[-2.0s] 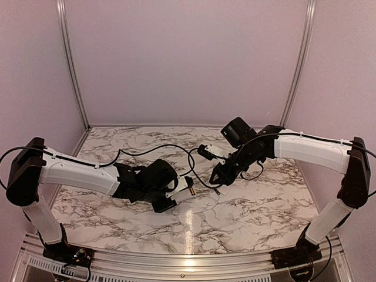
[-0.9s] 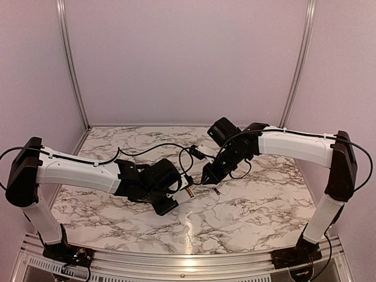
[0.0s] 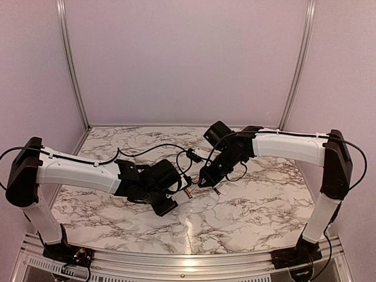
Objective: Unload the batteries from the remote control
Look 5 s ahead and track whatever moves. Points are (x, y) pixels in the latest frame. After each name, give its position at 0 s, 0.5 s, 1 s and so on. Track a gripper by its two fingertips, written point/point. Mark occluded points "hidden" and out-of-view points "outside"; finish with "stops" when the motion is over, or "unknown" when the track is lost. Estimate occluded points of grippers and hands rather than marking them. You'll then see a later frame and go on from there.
white remote control: (176, 199) (173, 203) (172, 206) (172, 206) (172, 206) (173, 207) (173, 209) (173, 209) (173, 209) (174, 207) (178, 204)
gold and black battery: (188, 193) (186, 199) (184, 200) (183, 200) (183, 201) (184, 202) (184, 202) (183, 202) (183, 202) (185, 201) (190, 198)
clear-handled screwdriver: (199, 186) (197, 190) (197, 191) (194, 190) (192, 191) (192, 193) (193, 192) (195, 193) (196, 193) (196, 191) (199, 187)
robot's left gripper: (166, 195)/(174, 208) (166, 197)/(174, 210) (161, 204)/(168, 216) (160, 205)/(167, 217) (161, 204)/(169, 216) (161, 206)/(169, 217) (162, 207)/(171, 218) (162, 207)/(171, 218) (161, 207)/(170, 218) (162, 205)/(170, 217) (168, 201)/(175, 213)
robot's right gripper: (199, 186)/(201, 185) (196, 191)/(198, 190) (197, 191)/(199, 191) (194, 190)/(196, 189) (191, 192)/(193, 191) (191, 194)/(193, 193) (194, 193)/(196, 192) (196, 194)/(197, 193) (196, 194)/(197, 193) (197, 191)/(198, 190) (201, 189)/(202, 188)

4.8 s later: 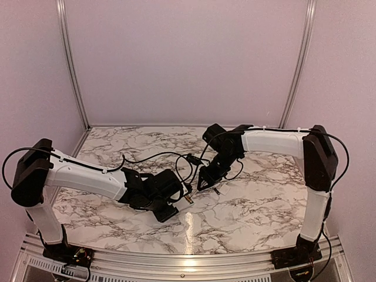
white remote control: (177, 205) (181, 201) (183, 200) (181, 202) (180, 203) (179, 203) (179, 203) (175, 202) (172, 202) stops
gold and black battery: (189, 199) (193, 196) (197, 194) (194, 197) (192, 199) (192, 199) (192, 199) (187, 198) (184, 197) (184, 195) (185, 193)
clear-handled screwdriver: (199, 189) (201, 184) (203, 180) (205, 185) (205, 188) (204, 187) (204, 191) (201, 193) (198, 194) (198, 192) (199, 190)
robot's left gripper: (166, 202)/(174, 214) (171, 198)/(178, 211) (173, 196)/(179, 209) (172, 196)/(178, 210) (169, 198)/(174, 211) (169, 198)/(174, 211) (169, 197)/(174, 211) (165, 195)/(170, 209) (162, 194)/(166, 208) (159, 191)/(163, 205) (161, 189)/(166, 203)
robot's right gripper: (200, 189)/(201, 188) (202, 183)/(203, 182) (204, 179)/(205, 179) (206, 183)/(207, 183) (205, 189)/(207, 188) (203, 186)/(204, 185) (203, 191)/(204, 190) (200, 195)/(201, 194) (198, 194)/(199, 194) (195, 193)/(196, 193) (198, 191)/(199, 190)

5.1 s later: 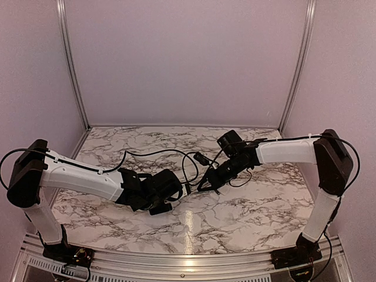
white remote control: (172, 199) (173, 197) (173, 196) (165, 197) (149, 192) (137, 192) (135, 193) (136, 191) stops
gold and black battery: (185, 193) hidden (196, 206) stops
clear-handled screwdriver: (199, 190) (200, 184) (200, 183) (203, 174) (210, 158) (214, 153) (220, 153) (225, 152) (221, 155) (214, 159) (214, 164)
robot's left gripper: (162, 189)/(166, 203) (162, 185)/(167, 200) (163, 183)/(168, 197) (160, 182)/(167, 195) (144, 179)/(155, 187) (129, 188)/(142, 191) (129, 195)/(142, 198) (125, 195)/(147, 198) (121, 173)/(145, 174) (114, 168)/(138, 169) (116, 166)/(140, 167)
robot's right gripper: (198, 190)/(199, 190) (199, 183)/(200, 183) (198, 182)/(199, 181) (204, 177)/(205, 176) (212, 157)/(214, 157) (214, 153)/(216, 152) (221, 152)/(223, 152) (226, 151)/(228, 151) (227, 149)/(229, 149) (212, 159)/(212, 160) (215, 164)/(216, 166)

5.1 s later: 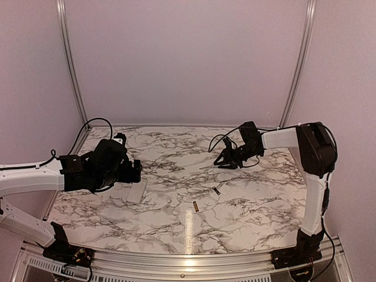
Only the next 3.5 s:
clear-handled screwdriver: (215, 165) (221, 168) (230, 167) (236, 164) (243, 169) (253, 177) stops
robot's left gripper: (117, 165)/(141, 167) (117, 165)/(141, 167) (118, 164)/(142, 166) (121, 163)/(145, 166) (122, 161)/(146, 164) (126, 157)/(150, 161) (124, 150)/(149, 154) (102, 112)/(129, 113)
robot's right gripper: (215, 164)/(219, 166) (215, 164)/(226, 170) (223, 167)/(240, 171) (229, 165)/(249, 158) (243, 171)/(261, 160) (243, 171)/(259, 156) (233, 149)/(255, 139) (248, 103)/(273, 103)

